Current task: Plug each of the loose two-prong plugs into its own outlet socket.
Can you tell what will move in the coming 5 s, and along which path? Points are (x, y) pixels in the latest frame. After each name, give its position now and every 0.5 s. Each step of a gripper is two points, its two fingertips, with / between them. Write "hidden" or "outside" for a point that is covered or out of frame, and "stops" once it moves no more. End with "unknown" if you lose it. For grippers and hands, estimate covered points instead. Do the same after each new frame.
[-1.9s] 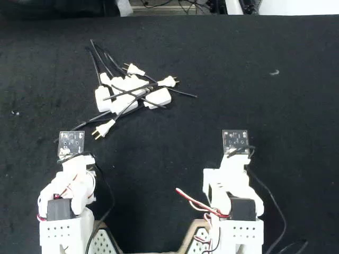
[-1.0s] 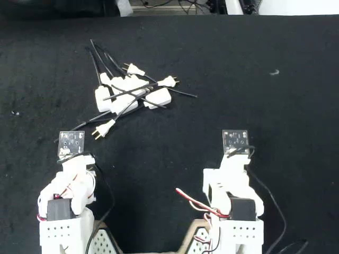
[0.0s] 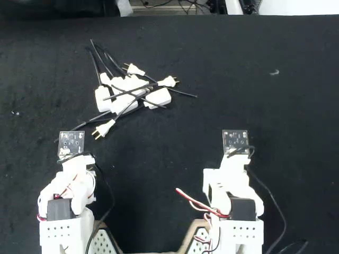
white outlet socket with black cord: (103, 98) (103, 98) (103, 98) (103, 98) (103, 98) (103, 98) (103, 98) (102, 99) (101, 99) (83, 104) (82, 105)
left gripper: (76, 160)/(81, 160) (43, 127)/(52, 124) (54, 115)/(68, 111) (63, 113)/(79, 108) (70, 117)/(85, 113) (72, 121)/(86, 116) (73, 106)/(88, 103) (82, 94)/(95, 91) (95, 91)/(107, 88) (76, 93)/(88, 90) (76, 88)/(90, 85)
right gripper: (224, 158)/(230, 158) (224, 158)/(230, 158) (206, 152)/(214, 150) (217, 133)/(232, 129) (248, 105)/(272, 98) (190, 110)/(205, 105) (161, 118)/(173, 114) (157, 123)/(169, 118) stops

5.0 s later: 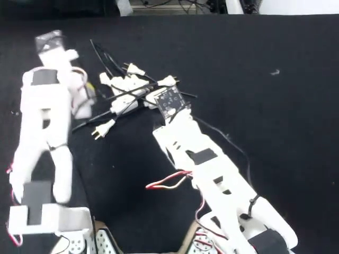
white outlet socket with black cord: (82, 105) (120, 145) (126, 154) (135, 159) (141, 161) (147, 163) (152, 164) (152, 164) (153, 165) (152, 175) (138, 171)
left gripper: (76, 88)/(90, 85) (119, 136)/(133, 138) (108, 135)/(120, 136) (117, 145)/(128, 147) (127, 144)/(139, 147) (136, 139)/(147, 142) (144, 134)/(156, 137) (143, 130)/(162, 132) (143, 141)/(160, 144) (151, 152)/(166, 156) (135, 149)/(149, 152)
right gripper: (157, 123)/(169, 118) (192, 105)/(206, 103) (189, 106)/(203, 103) (185, 107)/(199, 105) (184, 107)/(199, 104) (185, 107)/(199, 104) (185, 106)/(199, 104) (214, 98)/(228, 99) stops

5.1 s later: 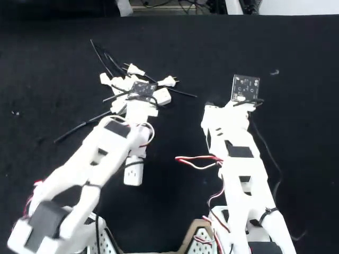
white outlet socket with black cord: (134, 170) (136, 164) (129, 161) (122, 158) (115, 155) (123, 163) (117, 166) (111, 169) (112, 173) (113, 175) (114, 175)
left gripper: (130, 148)/(144, 151) (114, 132)/(131, 132) (114, 134)/(131, 135) (114, 136)/(130, 138) (114, 139)/(130, 140) (121, 149)/(138, 152) (109, 157)/(130, 157) (94, 156)/(116, 155) (85, 150)/(104, 150) (84, 152)/(100, 154) (95, 161)/(109, 164)
right gripper: (212, 98)/(226, 99) (212, 98)/(226, 99) (210, 99)/(224, 99) (208, 99)/(222, 99) (206, 99)/(220, 99) stops

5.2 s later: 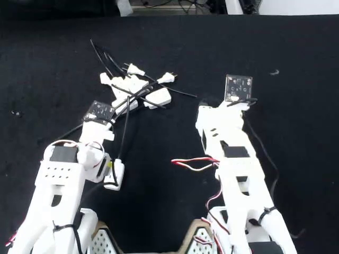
white outlet socket with black cord: (114, 175) (114, 175) (119, 177) (124, 178) (124, 179) (120, 180) (118, 181) (118, 181) (100, 179) (94, 179) (93, 176)
left gripper: (99, 164)/(112, 166) (100, 169)/(112, 171) (106, 168)/(118, 170) (112, 168)/(125, 170) (108, 164)/(121, 166) (97, 158)/(110, 159) (99, 159)/(112, 160) (120, 171)/(132, 174) (97, 162)/(109, 163) (94, 160)/(106, 161) (94, 157)/(107, 158)

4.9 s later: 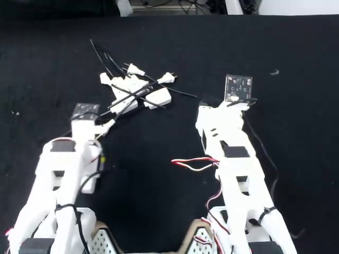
white outlet socket with black cord: (89, 178) (109, 165) (129, 151) (130, 156) (130, 156) (130, 156) (130, 156) (130, 156) (130, 156) (124, 146) (120, 149)
white two-prong plug with black cord: (104, 129) hidden hidden (105, 129) (105, 129) (105, 129) (105, 129) (105, 129) (106, 129) (90, 135) (64, 144)
white two-prong plug with black cord: (105, 79) (105, 79) (105, 79) (105, 79) (105, 79) (105, 79) (105, 79) hidden hidden hidden (97, 86)
left gripper: (92, 159)/(104, 160) (103, 149)/(118, 148) (115, 140)/(132, 137) (104, 154)/(121, 154) (88, 134)/(105, 131) (93, 126)/(109, 125) (96, 128)/(111, 131) (101, 124)/(116, 130) (104, 122)/(115, 129) (92, 126)/(99, 130) (67, 137)/(73, 139)

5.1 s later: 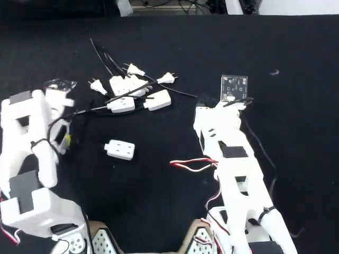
white two-prong plug with black cord: (59, 146) (14, 139) (45, 136) (126, 141) (154, 155) (154, 158) (154, 158) (154, 157) (156, 158) (163, 160) (170, 163)
left gripper: (61, 139)/(68, 141) (15, 136)/(22, 137) (44, 132)/(51, 133) (129, 134)/(136, 136) (154, 138)/(163, 142) (123, 132)/(135, 134) (88, 138)/(102, 138) (84, 141)/(98, 140) (81, 143)/(94, 141) stops
right gripper: (201, 99)/(216, 99) (201, 99)/(216, 99) (204, 99)/(218, 99) (213, 99)/(227, 99) (219, 98)/(233, 99) (204, 105)/(217, 104) (180, 124)/(190, 119) (175, 143)/(179, 133) (171, 159)/(171, 146) (174, 163)/(175, 153) (177, 168)/(179, 159)

